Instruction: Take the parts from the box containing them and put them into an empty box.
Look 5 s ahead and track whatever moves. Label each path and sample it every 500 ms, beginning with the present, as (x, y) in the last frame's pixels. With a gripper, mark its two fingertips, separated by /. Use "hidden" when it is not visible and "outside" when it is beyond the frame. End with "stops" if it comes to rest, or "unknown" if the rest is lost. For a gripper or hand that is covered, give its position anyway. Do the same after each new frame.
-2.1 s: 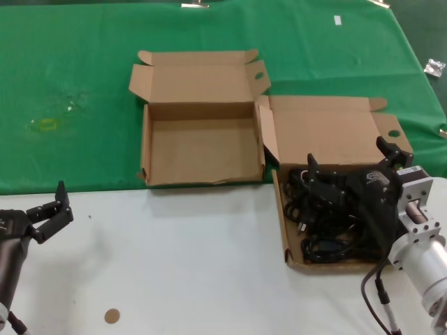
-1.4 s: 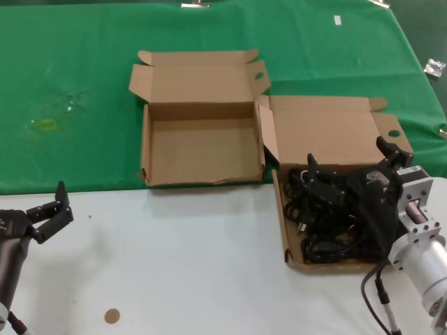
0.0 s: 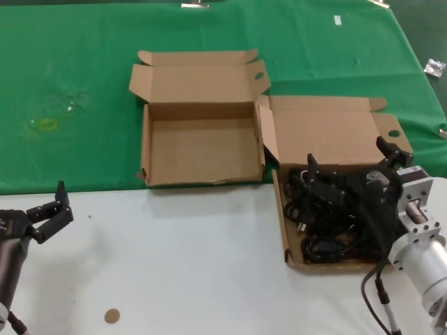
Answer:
bundled black power cord: (347, 199) (347, 199) (347, 199) (347, 199) (347, 199) (347, 199) (347, 199) (348, 200) (354, 203) (360, 207) (363, 191)
robot's left gripper: outside/(63, 182) outside/(63, 182) outside/(62, 181) outside/(56, 178) (10, 176)/(42, 174) (21, 174)/(33, 173) stops
robot's right gripper: (313, 159)/(379, 142) (313, 159)/(379, 142) (313, 159)/(379, 142) (305, 161)/(371, 142) (310, 177)/(370, 142) (348, 221)/(385, 166) (362, 244)/(386, 183) (353, 237)/(374, 183) (347, 232)/(362, 195) (348, 222)/(356, 202) (354, 208)/(358, 200)

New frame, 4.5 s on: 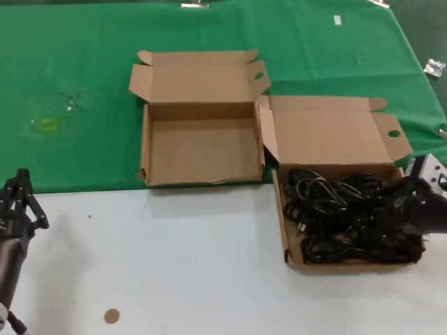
bundled black power cord: (360, 207) (363, 191) (358, 172) (317, 141) (269, 119) (226, 114) (207, 114) (199, 115) (204, 124) (204, 132) (197, 138)
robot's right gripper: (348, 222)/(356, 202) (354, 208)/(358, 200) (358, 175)/(362, 167) (317, 144)/(320, 136) (265, 121)/(269, 114) (218, 116)/(222, 109) (204, 119)/(207, 112) (196, 117)/(199, 110) (203, 124)/(206, 117) (202, 124)/(207, 112) (199, 125)/(210, 98)

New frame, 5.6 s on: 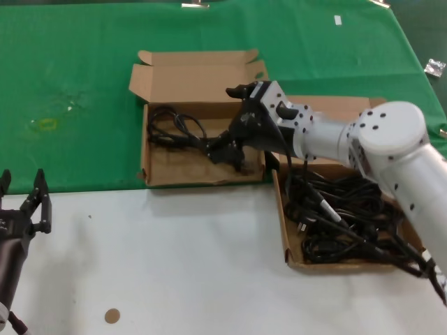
robot's left gripper: (16, 175)/(37, 173) (3, 178)/(49, 175) outside/(59, 180) outside/(63, 182) stops
robot's right gripper: (198, 140)/(228, 95) (211, 145)/(254, 102) (239, 148)/(291, 114) (278, 153)/(338, 129) (314, 159)/(380, 142) stops

